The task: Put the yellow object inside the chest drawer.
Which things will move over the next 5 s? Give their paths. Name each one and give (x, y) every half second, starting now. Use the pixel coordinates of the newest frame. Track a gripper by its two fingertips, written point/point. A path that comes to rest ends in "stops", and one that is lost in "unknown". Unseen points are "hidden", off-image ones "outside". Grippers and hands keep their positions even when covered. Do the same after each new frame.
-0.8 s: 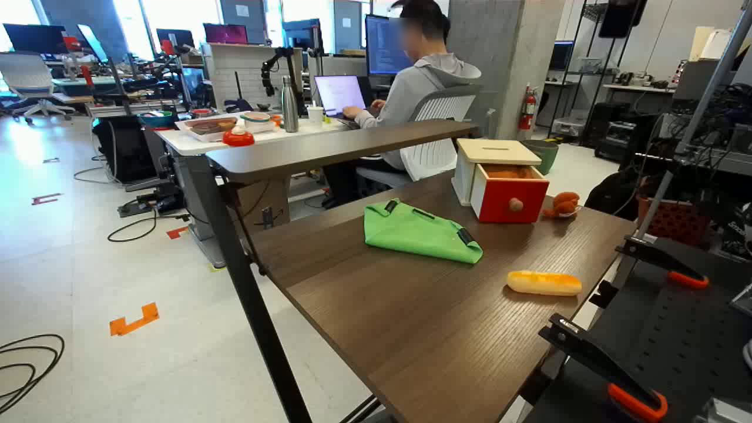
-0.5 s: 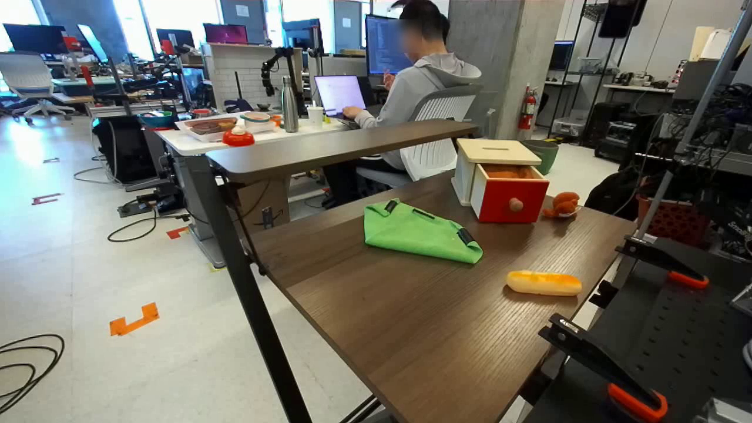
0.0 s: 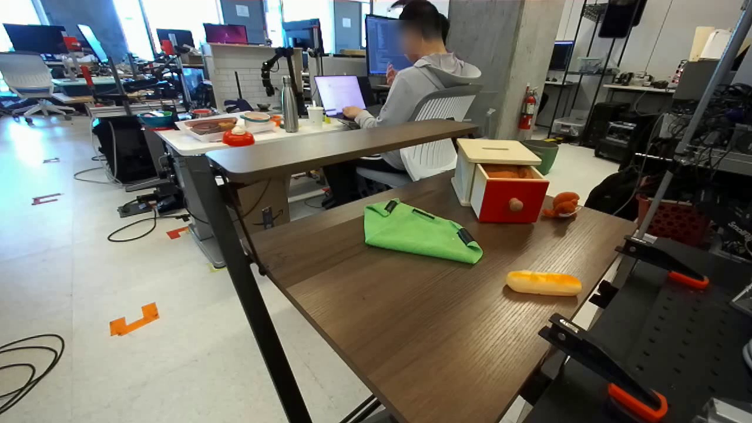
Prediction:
yellow toy bread roll: (544, 283) (544, 283) (544, 283) (544, 283) (544, 283) (544, 283) (544, 283) (542, 278) (539, 271) (539, 244) (542, 197)
gripper: (626, 24)/(614, 35) (626, 26)/(614, 38) (624, 93)/(626, 113) (605, 159)/(618, 188) (584, 198)/(599, 237) (554, 228)/(572, 271) (532, 258)/(550, 304) (524, 276)/(533, 302) (524, 269)/(527, 286) (523, 251)/(523, 267) (528, 193)/(525, 207)

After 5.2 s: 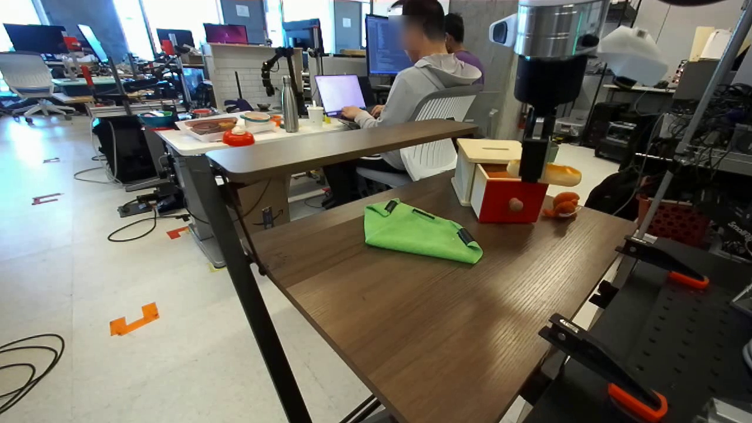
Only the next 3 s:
yellow toy bread roll: (544, 173) (539, 144) (532, 140) (524, 155) (517, 170) (513, 179) (513, 179)
gripper: (530, 172)/(528, 185) (526, 143)/(523, 155) (521, 139)/(517, 150) (514, 156)/(509, 167) (512, 166)/(507, 179) (512, 166)/(504, 187) (510, 168)/(503, 187)

